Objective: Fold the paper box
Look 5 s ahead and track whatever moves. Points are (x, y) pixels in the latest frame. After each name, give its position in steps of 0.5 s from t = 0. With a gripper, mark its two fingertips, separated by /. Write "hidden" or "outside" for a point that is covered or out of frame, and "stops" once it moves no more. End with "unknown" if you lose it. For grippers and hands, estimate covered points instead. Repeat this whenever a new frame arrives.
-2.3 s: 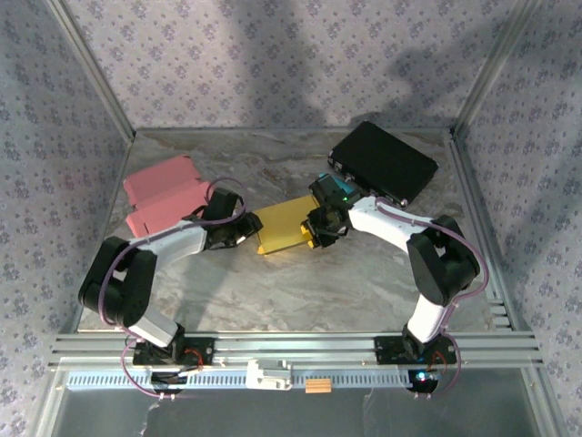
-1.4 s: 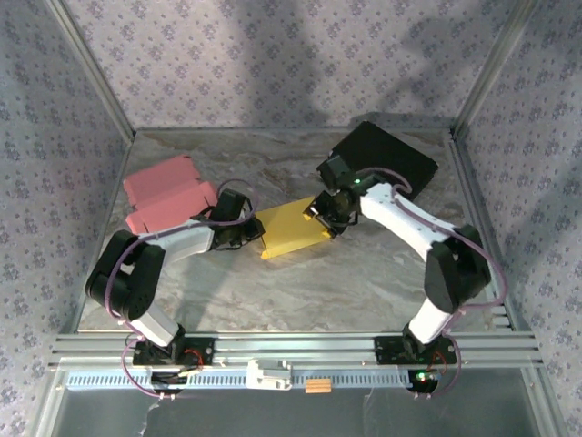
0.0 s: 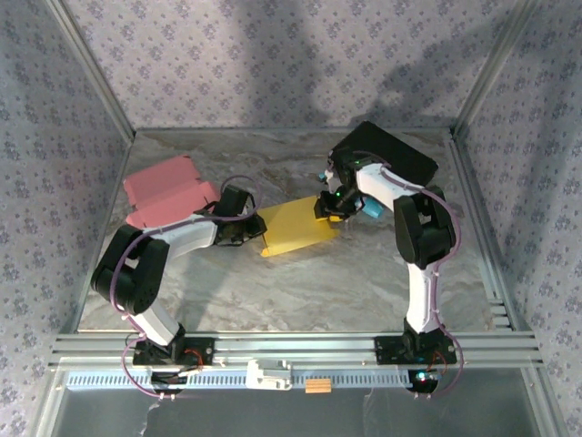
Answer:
yellow paper box: (295, 226) (291, 236) (289, 242) (287, 245) (286, 247) (286, 247) (283, 246) (280, 244) (281, 232) stops
robot's left gripper: (258, 232)/(263, 229) (255, 238)/(260, 236) (254, 245)/(256, 244) (253, 246)/(255, 245) (252, 250)/(254, 249) (251, 250)/(252, 250) (246, 251)/(247, 251) (243, 252)/(248, 250) (227, 240)/(239, 229) (230, 250)/(236, 229) (245, 255)/(253, 230)
robot's right gripper: (318, 219)/(328, 220) (318, 233)/(324, 234) (315, 241)/(320, 241) (315, 245)/(319, 245) (309, 243)/(322, 245) (315, 237)/(328, 241) (302, 230)/(314, 236) (292, 237)/(300, 243) (295, 217)/(300, 224) (301, 216)/(306, 226) (298, 222)/(302, 232)

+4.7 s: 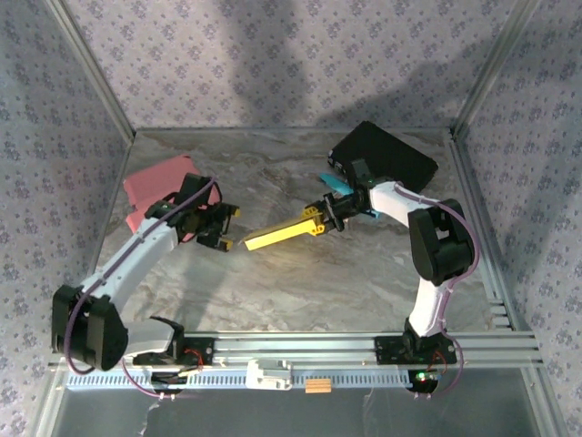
yellow paper box: (279, 232) (278, 234) (277, 235) (278, 236) (285, 240) (285, 239) (282, 234) (281, 232) (279, 225) (280, 223) (281, 220)
robot's left gripper: (231, 242)/(237, 219) (246, 254)/(255, 228) (252, 258)/(263, 234) (248, 254)/(255, 236) (252, 244)/(258, 227) (252, 239)/(257, 226) (249, 230)/(253, 220) (251, 231)/(255, 222) (251, 224)/(254, 215) stops
robot's right gripper: (301, 219)/(306, 230) (294, 225)/(298, 235) (293, 227)/(296, 236) (289, 230)/(293, 241) (300, 237)/(307, 257) (326, 210)/(333, 233) (333, 218)/(341, 237) (324, 211)/(336, 229) (315, 222)/(322, 237) (304, 221)/(311, 235) (310, 215)/(315, 226)

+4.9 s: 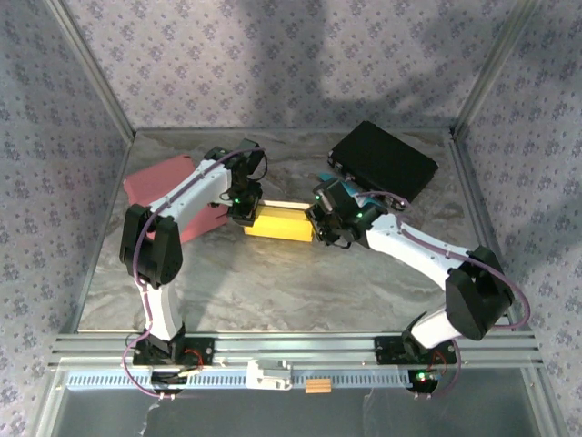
robot's right gripper: (310, 216)/(315, 227) (310, 208)/(315, 216) (307, 205)/(312, 212) (310, 196)/(320, 201) (319, 199)/(331, 200) (316, 218)/(328, 211) (310, 209)/(319, 203) (312, 208)/(316, 205) (312, 209)/(315, 206) (311, 206)/(311, 206) (309, 205)/(309, 205)

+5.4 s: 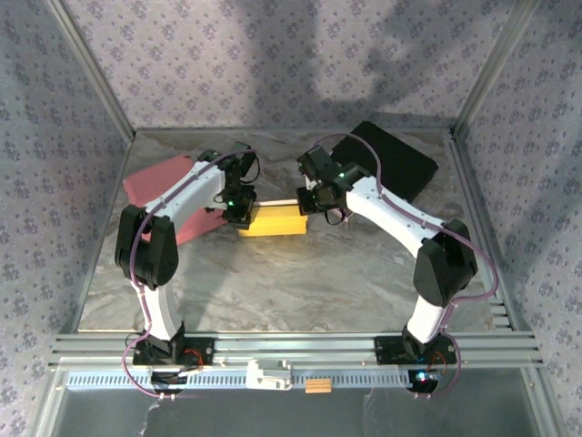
robot's left gripper: (247, 228)/(250, 215) (246, 228)/(250, 212) (242, 229)/(246, 207) (236, 225)/(241, 199) (209, 207)/(218, 202) (217, 206)/(232, 206) (221, 205)/(233, 207) (226, 201)/(240, 204) (220, 202)/(232, 206) (223, 203)/(232, 206) (226, 202)/(232, 204)

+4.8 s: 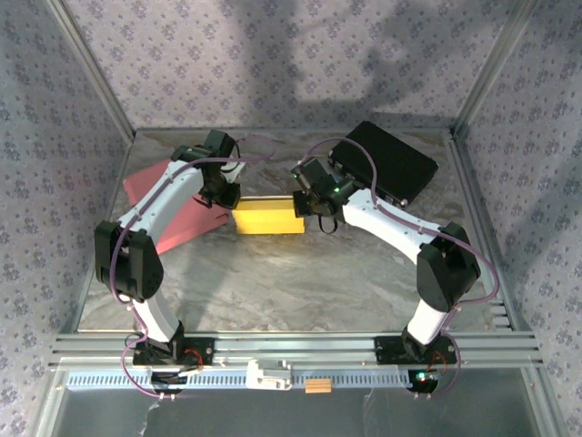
yellow paper box: (269, 215) (268, 214) (266, 213) (268, 216) (269, 219) (271, 222) (273, 225) (273, 225) (275, 226) stops
robot's left gripper: (225, 202)/(232, 204) (228, 200)/(229, 200) (231, 198)/(231, 198) (230, 206)/(231, 206) (232, 210)/(232, 210) (233, 217)/(233, 217) (235, 222)/(236, 222) (236, 222)/(236, 222) (238, 222)/(239, 222) stops
robot's right gripper: (305, 202)/(305, 202) (305, 202)/(305, 202) (305, 202)/(306, 202) (304, 201)/(304, 201) (304, 200)/(304, 200) (303, 201)/(304, 201) (307, 207)/(308, 207) (307, 207)/(308, 207) (308, 205)/(309, 205) (302, 210)/(312, 209) (307, 213)/(317, 212)

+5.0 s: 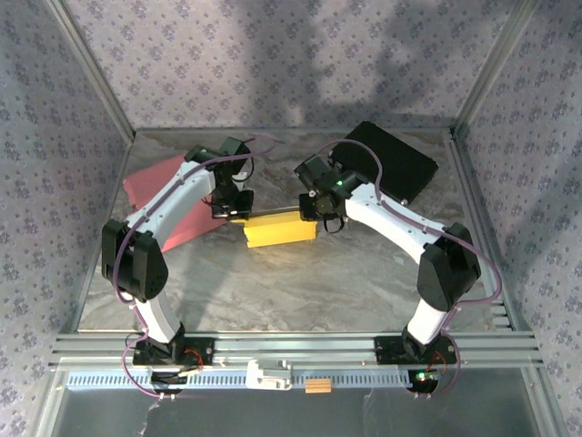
robot's left gripper: (242, 221)/(243, 221) (245, 221)/(246, 221) (246, 221)/(246, 221) (246, 221)/(247, 221) (248, 221)/(248, 221) (249, 221)/(249, 221) (250, 221)/(251, 221) stops
robot's right gripper: (307, 213)/(317, 212) (310, 215)/(323, 214) (318, 207)/(330, 207) (312, 196)/(333, 219) (297, 197)/(311, 223) (295, 197)/(307, 221) (293, 201)/(303, 219) (294, 206)/(300, 218) stops

